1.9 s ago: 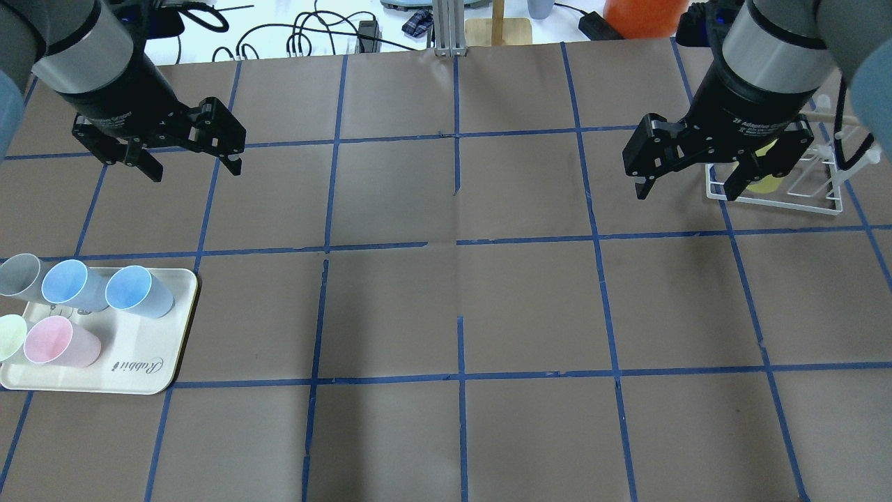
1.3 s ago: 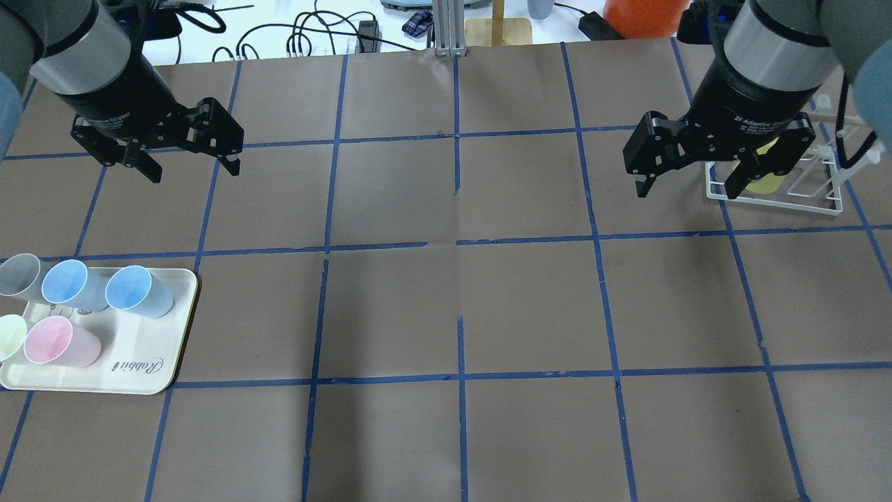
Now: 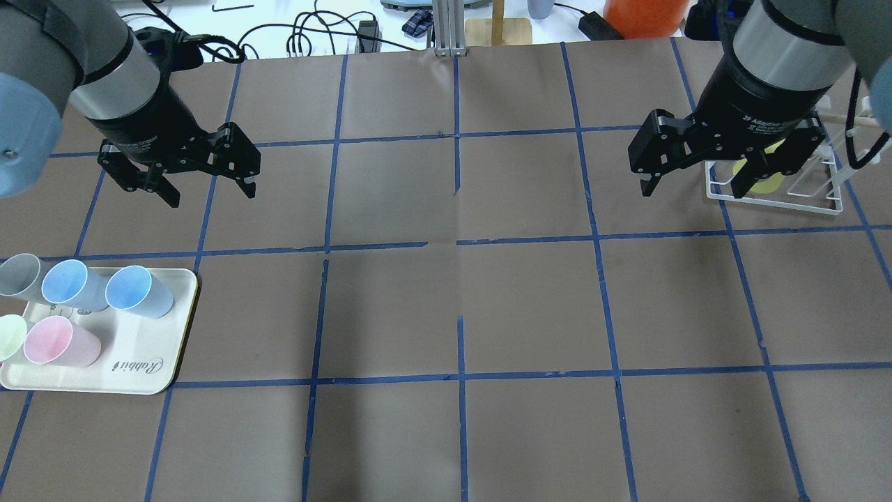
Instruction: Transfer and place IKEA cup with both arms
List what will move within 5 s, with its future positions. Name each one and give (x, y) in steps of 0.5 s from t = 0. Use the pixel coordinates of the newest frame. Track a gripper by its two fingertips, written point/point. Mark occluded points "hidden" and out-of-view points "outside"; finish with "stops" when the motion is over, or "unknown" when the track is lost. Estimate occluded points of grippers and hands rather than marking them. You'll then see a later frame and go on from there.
robot's left gripper: (181, 201)/(250, 192) (168, 186)/(235, 176) (175, 165)/(244, 157) (180, 152)/(247, 144) (186, 155)/(253, 149) (206, 151)/(271, 147) (223, 148)/(288, 147) (234, 143)/(302, 144) (240, 147)/(306, 148) (243, 152)/(309, 153) (244, 154)/(310, 155)
robot's right gripper: (649, 189)/(731, 191) (647, 190)/(729, 192) (647, 190)/(729, 192) (651, 188)/(733, 189) (656, 187)/(738, 188) (701, 172)/(783, 179) (752, 149)/(824, 157) (752, 135)/(815, 140) (754, 131)/(813, 136) (749, 137)/(807, 142) (750, 141)/(808, 146)

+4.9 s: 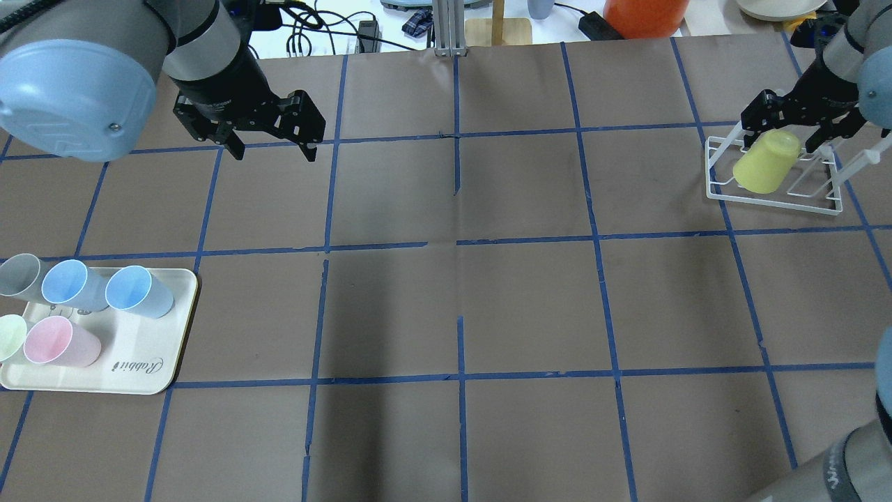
robot's right gripper: (750, 140)/(808, 146) (746, 143)/(803, 148) (743, 148)/(799, 154) (744, 143)/(799, 148) (743, 144)/(797, 149) (746, 145)/(794, 150) (747, 149)/(791, 153) stops

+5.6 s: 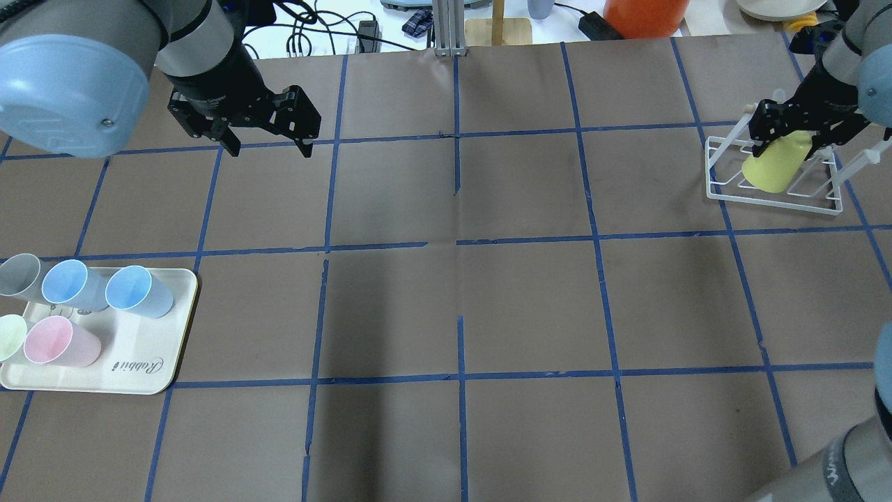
yellow plastic cup: (776, 162) (790, 152) (789, 144) (786, 138) (707, 116) (590, 87) (488, 61) (481, 59) (478, 55) (466, 51) (448, 56)
robot's left gripper: (240, 150)/(306, 150) (240, 149)/(306, 149) (240, 148)/(306, 148) (240, 149)/(306, 149) (289, 138)/(345, 117) (382, 111)/(416, 63) (425, 125)/(440, 88) (417, 104)/(425, 76) (389, 41)/(394, 8) (416, 47)/(432, 18) (425, 29)/outside
robot's right gripper: (759, 151)/(802, 154) (772, 140)/(817, 143) (786, 128)/(835, 130) (785, 123)/(836, 126) (683, 118)/(721, 135) (546, 78)/(571, 122) (481, 28)/(495, 92) (477, 26)/(487, 91) (475, 29)/(485, 94) (463, 16)/(472, 85) (445, 26)/(455, 94)

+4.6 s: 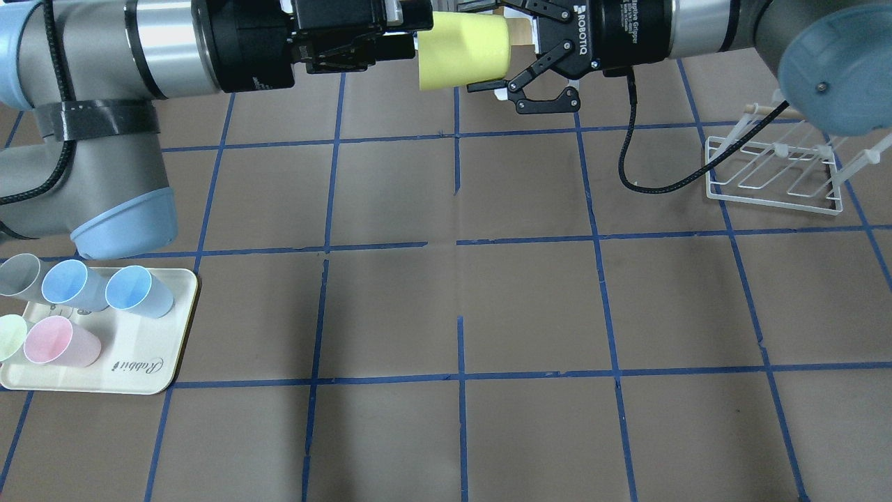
yellow plastic cup: (463, 50) (446, 56) (440, 56) (440, 56) (439, 52) (436, 46) (408, 42) (331, 67) (225, 150) (133, 216) (97, 282)
robot's left gripper: (417, 43)/(434, 14) (430, 33)/(451, 2) (440, 51)/(463, 23) (446, 49)/(467, 26) (464, 36)/(466, 33) (462, 33)/(464, 31) (432, 19)/(434, 17) (365, 47)/(367, 45) (245, 144)/(247, 143) (136, 210)/(139, 211) (129, 292)/(132, 293)
robot's right gripper: (459, 18)/(468, 87) (443, 27)/(454, 95) (439, 24)/(449, 93) (439, 23)/(449, 92) (440, 22)/(449, 92) (448, 3)/(461, 97) outside/(484, 84) (538, 16)/(548, 98) (588, 107)/(625, 173) (645, 160)/(707, 208) (632, 190)/(705, 214)

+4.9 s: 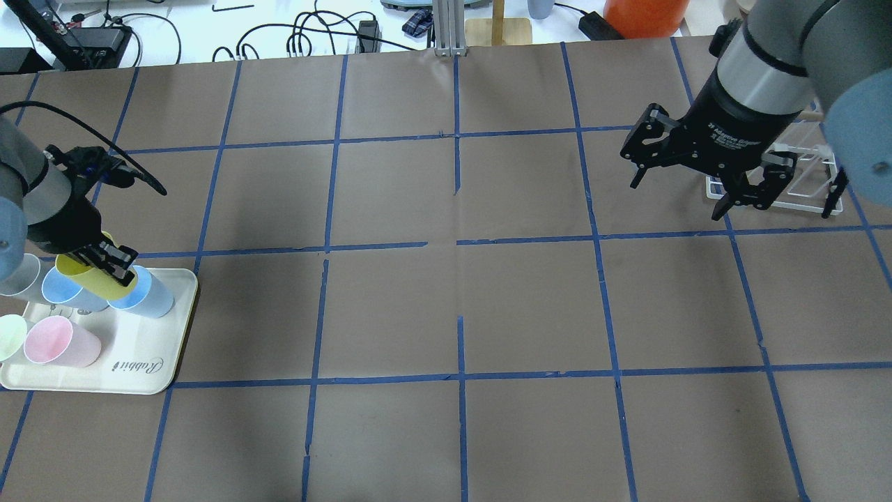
yellow plastic cup: (96, 272) (102, 311) (113, 349) (119, 353) (125, 358) (131, 362) stops
robot's left gripper: (125, 277)/(128, 277) (128, 321)/(130, 322) (142, 358)/(144, 358) (156, 363)/(158, 364) (152, 370)/(154, 371) (144, 357)/(162, 361) (113, 317)/(167, 329) (152, 275)/(221, 279) (235, 267)/(312, 276) (227, 177)/(302, 185) (213, 159)/(285, 168)
robot's right gripper: (639, 184)/(712, 213) (626, 201)/(698, 219) (631, 198)/(709, 215) (637, 192)/(719, 206) stops

